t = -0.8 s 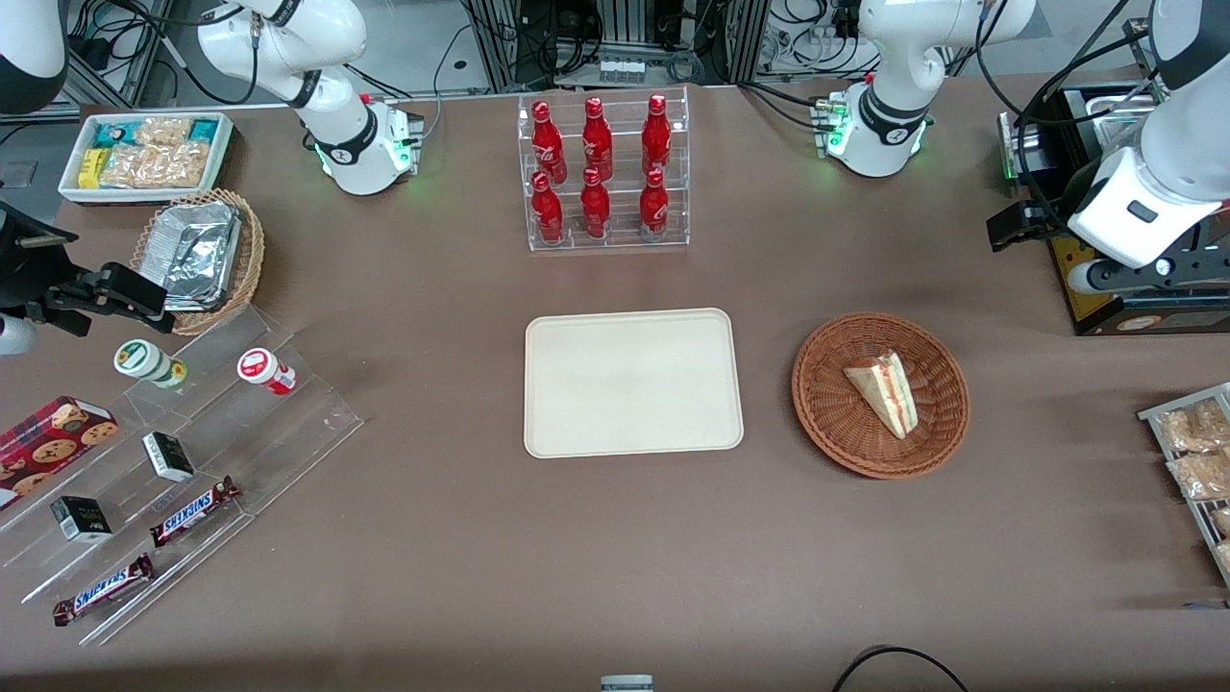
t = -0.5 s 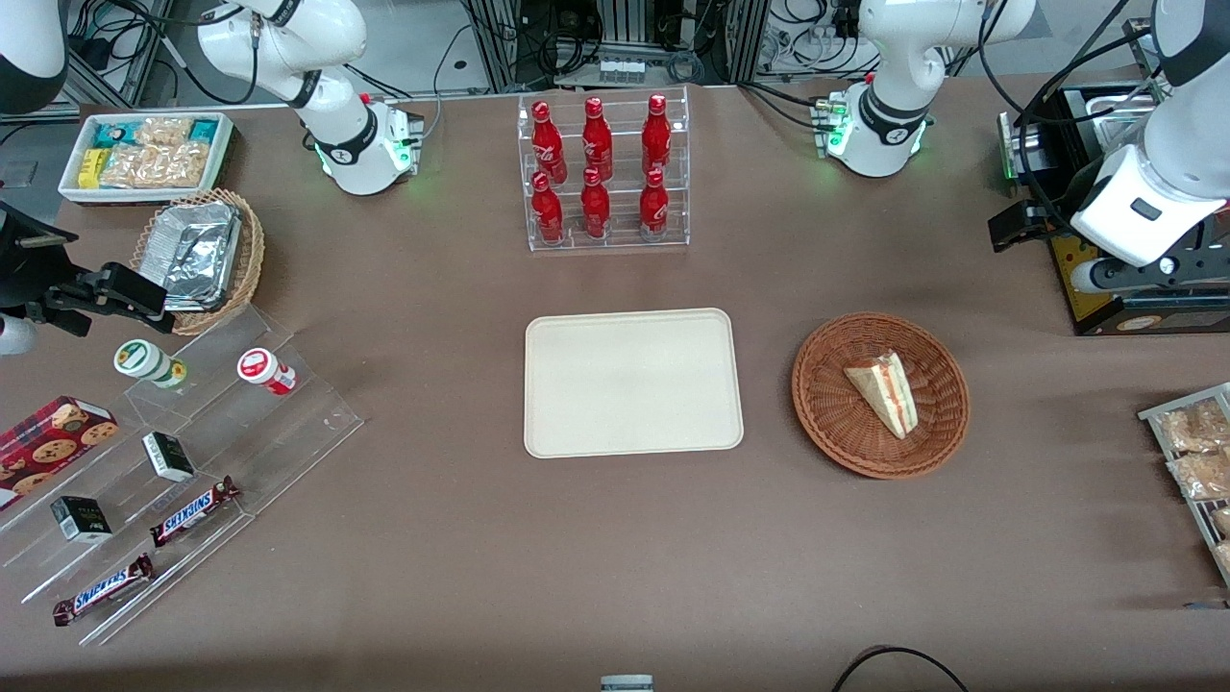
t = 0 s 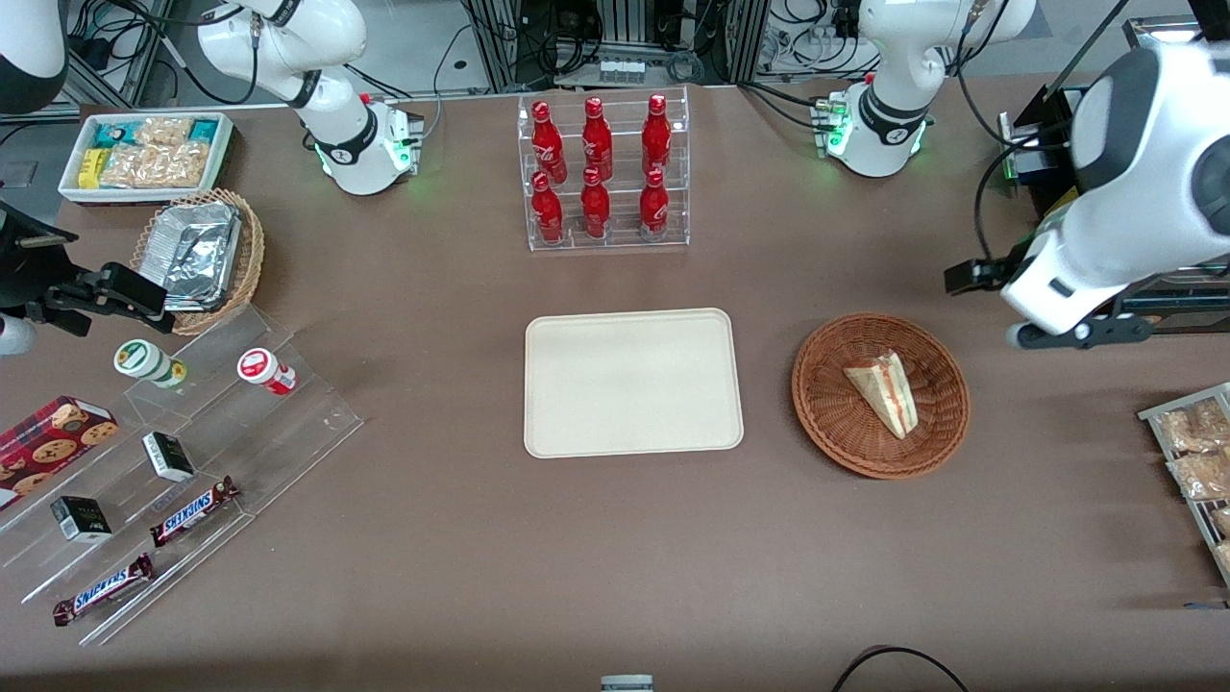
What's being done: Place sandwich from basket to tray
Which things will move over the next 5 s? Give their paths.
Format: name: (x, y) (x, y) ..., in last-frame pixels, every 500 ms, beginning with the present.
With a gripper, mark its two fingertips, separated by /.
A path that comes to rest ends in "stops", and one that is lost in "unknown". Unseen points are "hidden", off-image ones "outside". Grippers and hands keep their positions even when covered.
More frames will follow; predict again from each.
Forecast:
triangular sandwich: (884, 392) (884, 392) (884, 392) (884, 392) (884, 392) (884, 392) (884, 392) (884, 392) (862, 383) (770, 379) (681, 376)
gripper: (957, 286)/(1029, 280) (916, 328)/(978, 325) (894, 344)/(951, 340) (884, 357)/(935, 337) (862, 381)/(898, 345) (859, 383)/(895, 348) (861, 386)/(892, 356) (874, 377)/(881, 370) (856, 352)/(864, 349) (769, 341)/(777, 340) (670, 343)/(677, 341)

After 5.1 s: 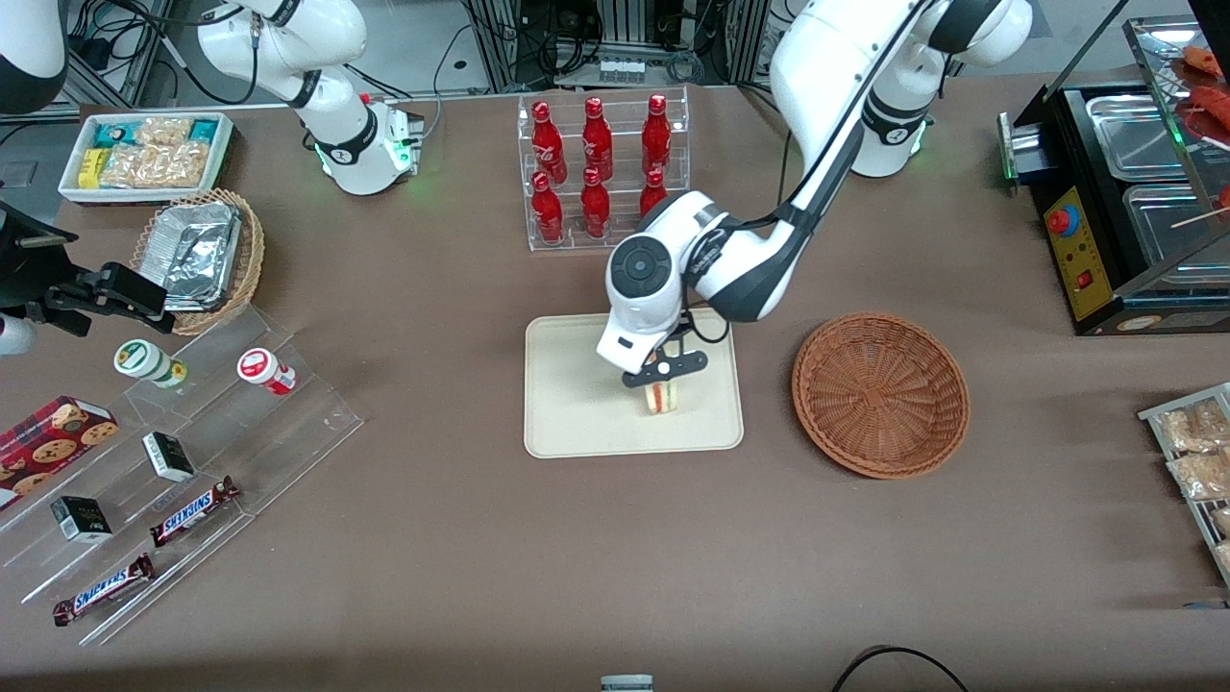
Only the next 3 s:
triangular sandwich: (657, 375) (636, 382) stops
gripper: (652, 346)/(659, 344) (628, 357)/(635, 355) (611, 360)/(639, 352) (601, 342)/(655, 328) (640, 327)/(696, 313) (732, 333)/(794, 321) (850, 302)/(918, 299)

